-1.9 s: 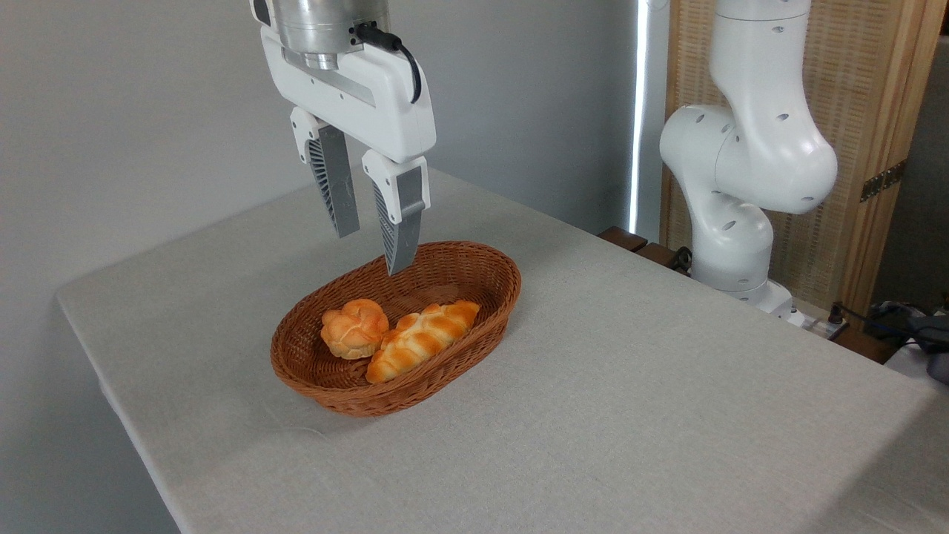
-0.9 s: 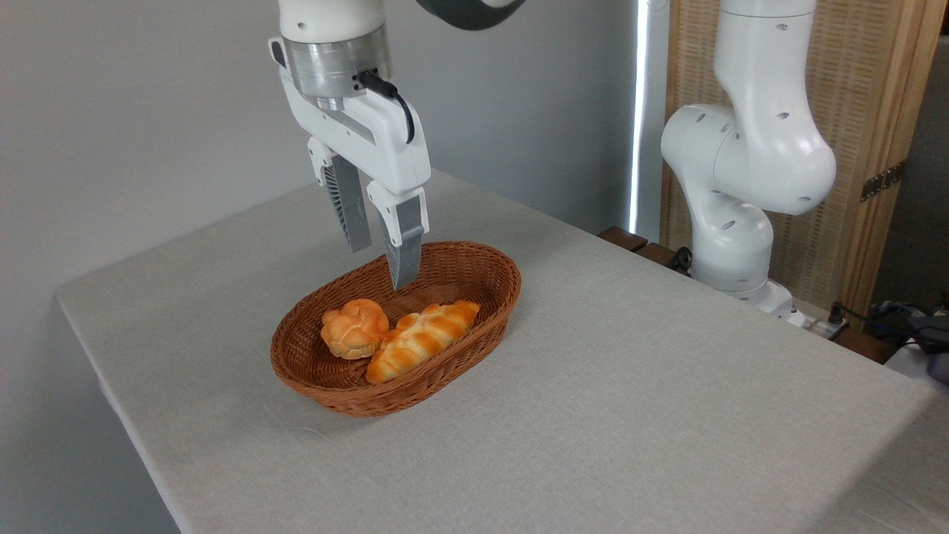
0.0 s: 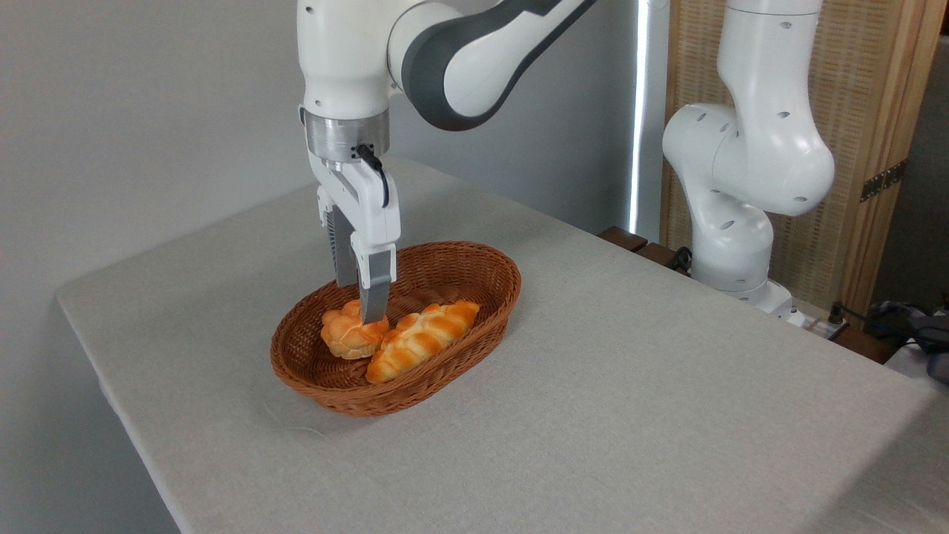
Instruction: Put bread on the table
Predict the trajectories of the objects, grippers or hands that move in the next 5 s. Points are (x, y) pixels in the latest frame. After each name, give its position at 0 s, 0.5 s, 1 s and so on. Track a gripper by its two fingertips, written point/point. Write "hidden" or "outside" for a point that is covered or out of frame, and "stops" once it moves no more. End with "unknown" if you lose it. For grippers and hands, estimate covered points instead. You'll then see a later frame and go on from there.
robot gripper: (347, 283)/(372, 320) (347, 302)/(369, 338) (351, 311)/(372, 343) (352, 314)/(370, 344) (353, 319)/(366, 338) (352, 318)/(365, 337) (348, 313)/(360, 331) (342, 307)/(354, 323) stops

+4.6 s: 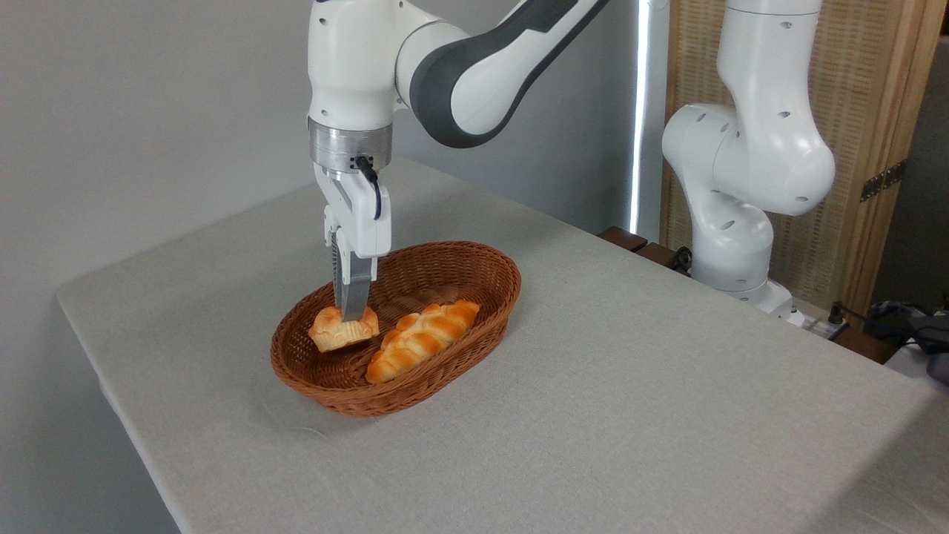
round knotted bread roll: (344, 328) (344, 325) (344, 323) (352, 309) (387, 327) (437, 369) (454, 467) stops
robot gripper: (344, 310)/(351, 320) (345, 310)/(350, 319) (345, 310)/(349, 317) (352, 294)/(356, 300) (383, 306)/(389, 313) (432, 347)/(437, 355) (448, 360)/(454, 368) (449, 360)/(470, 380) (413, 323)/(443, 349) (376, 286)/(417, 318) (340, 249)/(390, 288)

